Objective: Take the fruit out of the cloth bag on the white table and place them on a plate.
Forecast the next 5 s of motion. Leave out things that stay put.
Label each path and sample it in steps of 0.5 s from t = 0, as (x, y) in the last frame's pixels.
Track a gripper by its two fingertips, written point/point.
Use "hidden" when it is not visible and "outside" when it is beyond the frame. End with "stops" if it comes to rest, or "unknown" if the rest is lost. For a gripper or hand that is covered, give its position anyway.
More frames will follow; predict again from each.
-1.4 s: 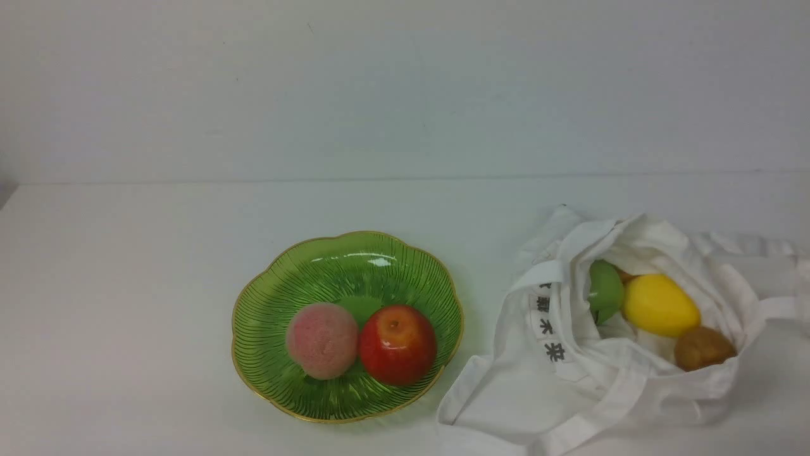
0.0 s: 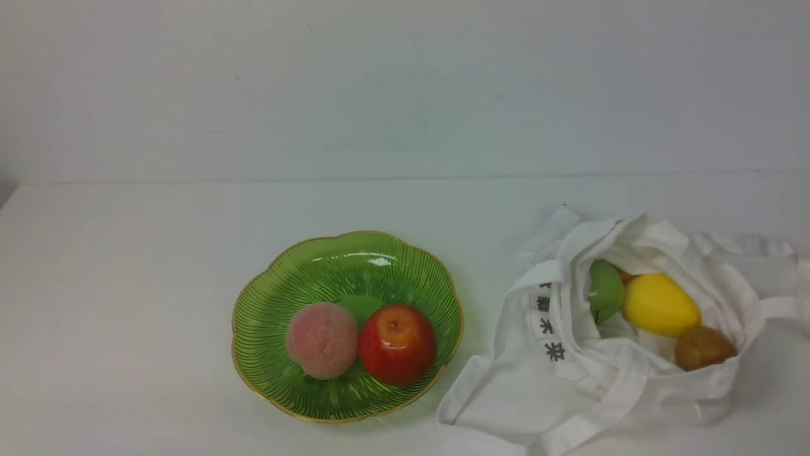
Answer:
brown kiwi-like fruit: (704, 351) (704, 351) (704, 351) (704, 351) (703, 336) (659, 273) (455, 250) (408, 281) (402, 289) stops
robot's right gripper: outside outside (716, 302)/(719, 301) (675, 321)/(727, 310) (682, 357)/(724, 348) (646, 252)/(690, 245) (416, 242)/(451, 231) (377, 281)/(421, 267) (449, 199)/(481, 184) outside outside

